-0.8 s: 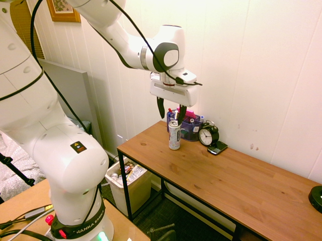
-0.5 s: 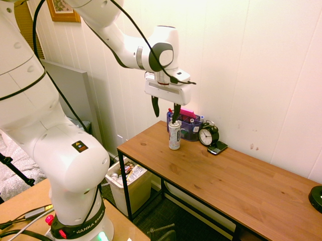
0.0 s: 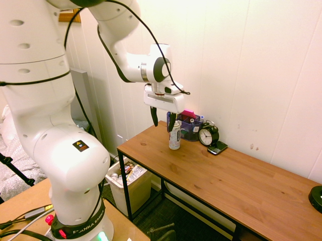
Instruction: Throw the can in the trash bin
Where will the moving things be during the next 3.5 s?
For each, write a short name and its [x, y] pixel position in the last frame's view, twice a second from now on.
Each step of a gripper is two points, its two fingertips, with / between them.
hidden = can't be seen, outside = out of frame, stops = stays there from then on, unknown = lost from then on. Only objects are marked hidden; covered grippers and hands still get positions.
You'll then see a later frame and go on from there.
white drink can: [175, 135] [175, 135] [175, 132] [175, 129] [171, 125] [140, 117] [117, 111] hidden
gripper: [171, 130]/[158, 125] [181, 132]/[169, 127] [182, 134]/[171, 130] [179, 133]/[171, 130] [176, 124]/[170, 122] [127, 101]/[121, 100] [120, 111]/[115, 110] [125, 108]/[117, 107]

